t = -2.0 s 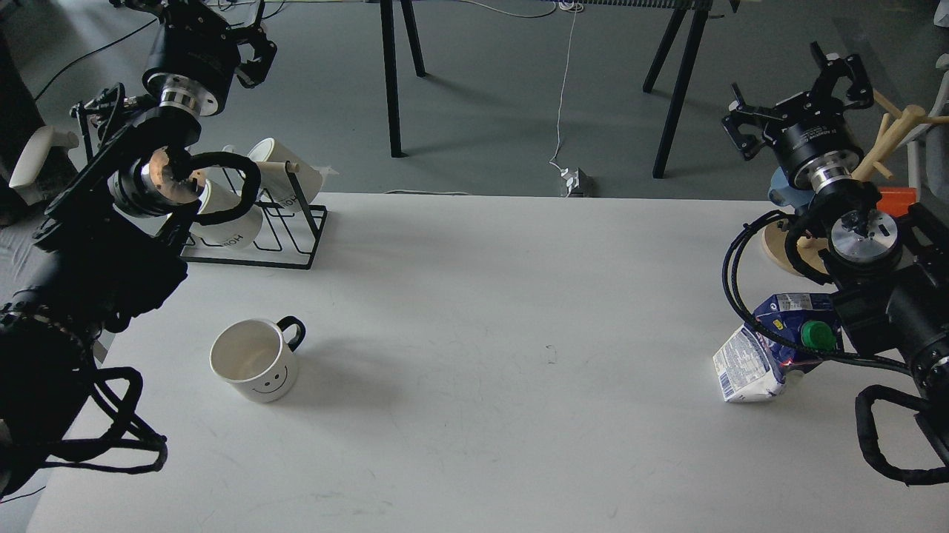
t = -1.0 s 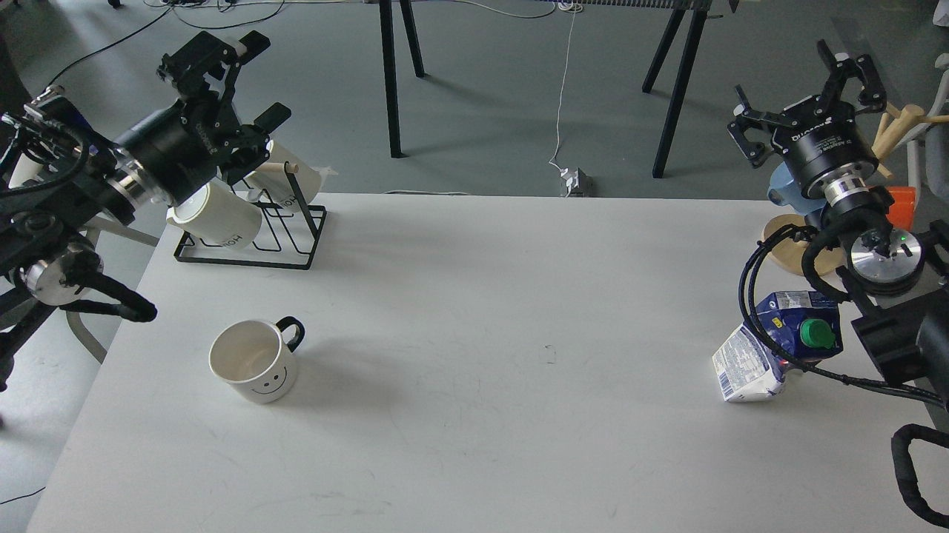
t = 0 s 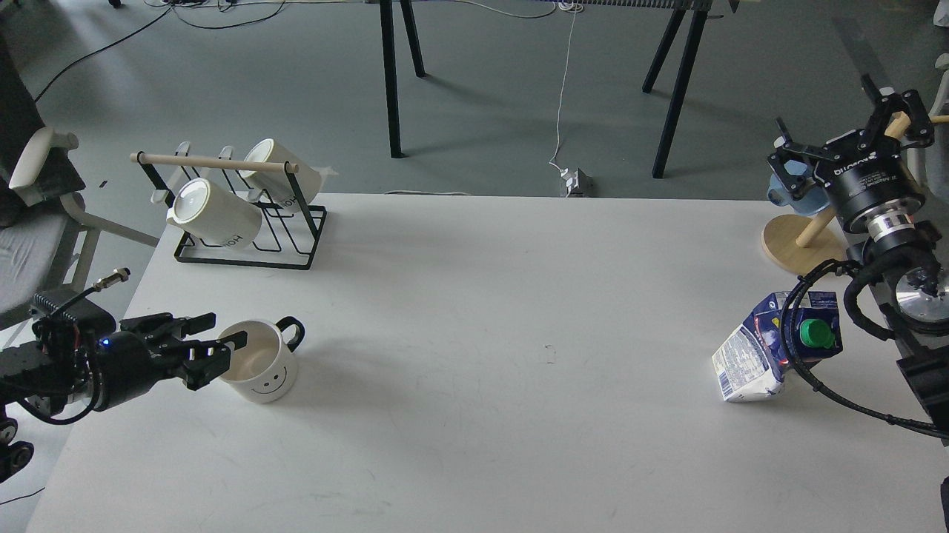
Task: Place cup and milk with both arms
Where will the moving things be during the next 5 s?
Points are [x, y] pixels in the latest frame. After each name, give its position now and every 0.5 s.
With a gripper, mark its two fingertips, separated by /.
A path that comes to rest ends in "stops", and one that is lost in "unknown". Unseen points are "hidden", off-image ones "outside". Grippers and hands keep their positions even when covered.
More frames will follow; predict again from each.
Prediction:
white smiley mug with black handle: [257, 360] [257, 360] [334, 307] [455, 294] [557, 402] [568, 398] [568, 390] stops
robot's left gripper: [238, 332]/[208, 315] [232, 333]/[231, 333] [266, 291]/[266, 291] [437, 254]/[437, 253] [546, 362]/[546, 360] [556, 364]/[552, 359] [566, 363]/[542, 333] [579, 238]/[536, 204] outside outside outside
robot's right gripper: [860, 81]/[781, 119] [863, 80]/[784, 118] [874, 84]/[794, 123] [914, 58]/[828, 103] outside/[826, 37] outside/[825, 43] outside/[819, 48] outside/[865, 52] outside/[866, 124] outside/[903, 315] [877, 402]/[798, 412]

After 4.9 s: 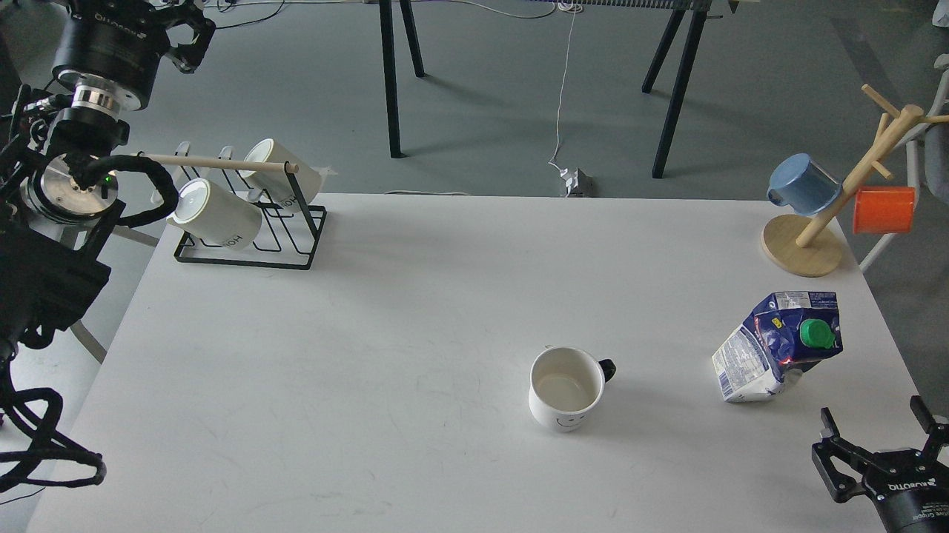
blue milk carton with green cap: [776, 346] [776, 346] [776, 346] [776, 346] [773, 345] [764, 337] [680, 348] [644, 355] stops
robot's right gripper: [902, 402]/[819, 412] [807, 379]/[736, 391] [818, 378]/[745, 388] [830, 362]/[756, 371] [808, 343]/[763, 348] [780, 331]/[754, 335] [685, 337]/[658, 346] [648, 350]/[620, 360] [664, 352]/[605, 375] [675, 373]/[612, 393] [739, 409]/[675, 434]

